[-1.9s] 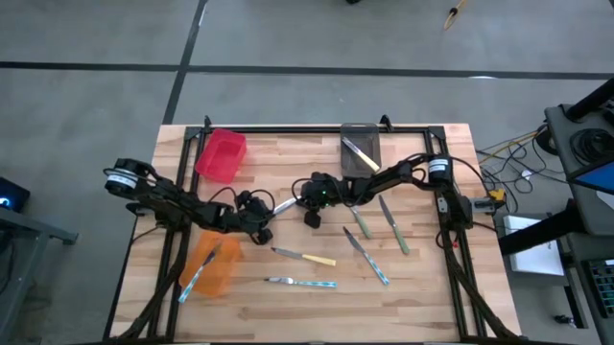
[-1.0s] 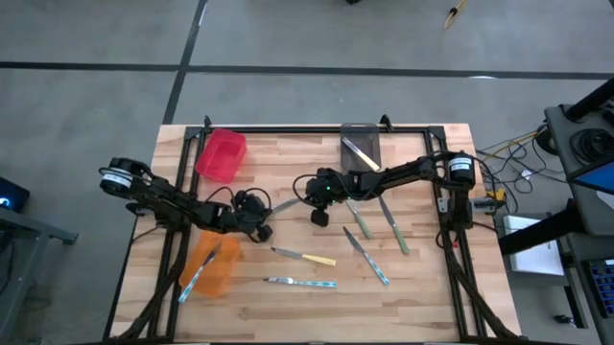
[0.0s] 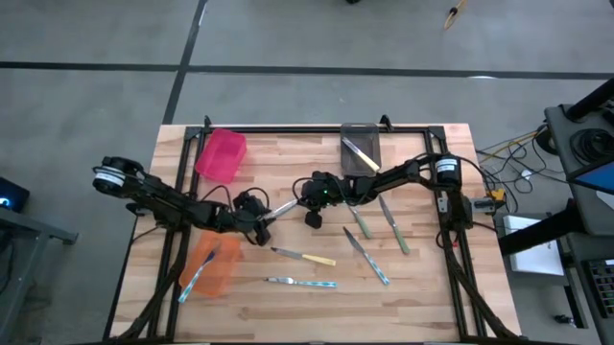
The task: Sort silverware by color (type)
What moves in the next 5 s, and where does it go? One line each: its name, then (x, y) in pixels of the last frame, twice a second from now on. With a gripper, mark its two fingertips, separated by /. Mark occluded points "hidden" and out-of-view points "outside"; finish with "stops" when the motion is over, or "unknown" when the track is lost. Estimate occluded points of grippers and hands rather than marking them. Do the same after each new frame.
robot's right gripper: (297, 203)/(297, 202) (297, 203)/(297, 202) (297, 203)/(297, 202) (297, 202)/(297, 201) (299, 204)/(299, 203) (296, 211)/(296, 210) (297, 207)/(297, 206) (298, 205)/(298, 205) (298, 205)/(298, 205) (299, 199)/(299, 198) (310, 196)/(311, 195)

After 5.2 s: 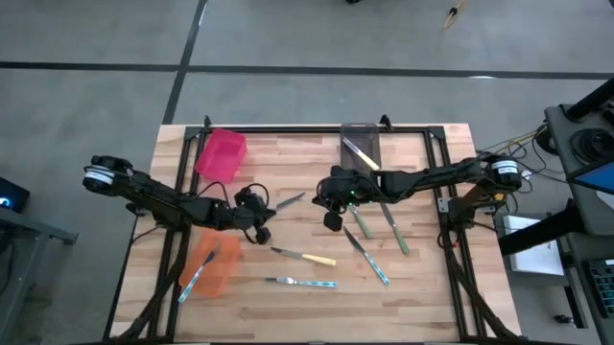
robot's right gripper: (313, 202)/(313, 201) (313, 206)/(313, 205) (313, 206)/(313, 205) (330, 194)/(330, 193) (348, 197)/(348, 196) (339, 204)/(339, 203) (335, 185)/(335, 184) stops

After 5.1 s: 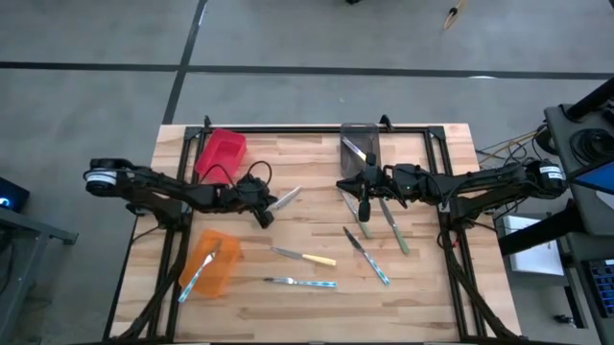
robot's left gripper: (277, 199)/(277, 199) (272, 195)/(272, 195) (266, 200)/(266, 200) (273, 211)/(273, 211) (278, 210)/(280, 213) (275, 208)/(279, 215) (268, 197)/(270, 206) (270, 198)/(272, 205) stops

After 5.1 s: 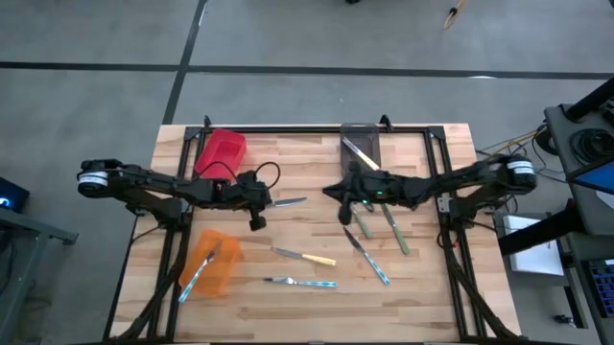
robot's left gripper: (271, 201)/(271, 201) (270, 203)/(270, 203) (269, 204)/(269, 204) (268, 202)/(269, 207) (268, 202)/(269, 209) (268, 203)/(269, 208) (267, 205)/(267, 206) (266, 209)/(266, 209) (266, 214)/(266, 214) stops
robot's right gripper: (322, 191)/(322, 190) (303, 189)/(303, 188) (304, 201)/(304, 200) (299, 201)/(300, 200) (296, 202)/(296, 201) (296, 201)/(297, 200) (297, 201)/(297, 200) (297, 202)/(297, 202) (297, 207)/(298, 206) stops

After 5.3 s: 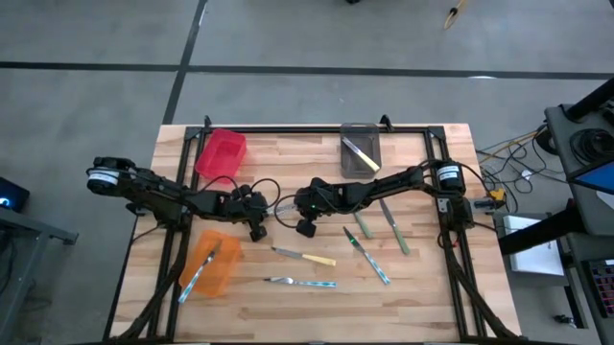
robot's right gripper: (297, 209)/(297, 208) (297, 209)/(297, 209) (297, 211)/(297, 210) (297, 211)/(297, 210) (297, 211)/(297, 210) (305, 205)/(305, 204) (310, 207)/(310, 206) stops

